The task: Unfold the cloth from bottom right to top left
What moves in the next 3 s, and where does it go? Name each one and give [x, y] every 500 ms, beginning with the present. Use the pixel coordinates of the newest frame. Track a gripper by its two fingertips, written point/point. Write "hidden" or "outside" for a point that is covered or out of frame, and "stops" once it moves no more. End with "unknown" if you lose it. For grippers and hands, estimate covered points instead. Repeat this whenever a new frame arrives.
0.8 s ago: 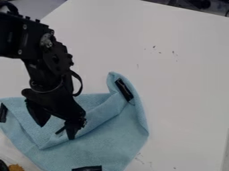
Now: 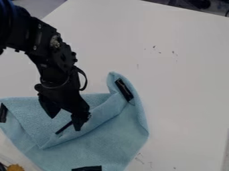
light blue cloth: [81, 128] [81, 128] [81, 128] [81, 128] [79, 122] [76, 114] [75, 112]
black robot gripper: [52, 119]/[78, 131] [55, 119]/[79, 131] [64, 123]/[75, 128] [69, 120]/[73, 121] [74, 79]/[78, 79] [76, 56]/[80, 55] [77, 56]/[82, 55]

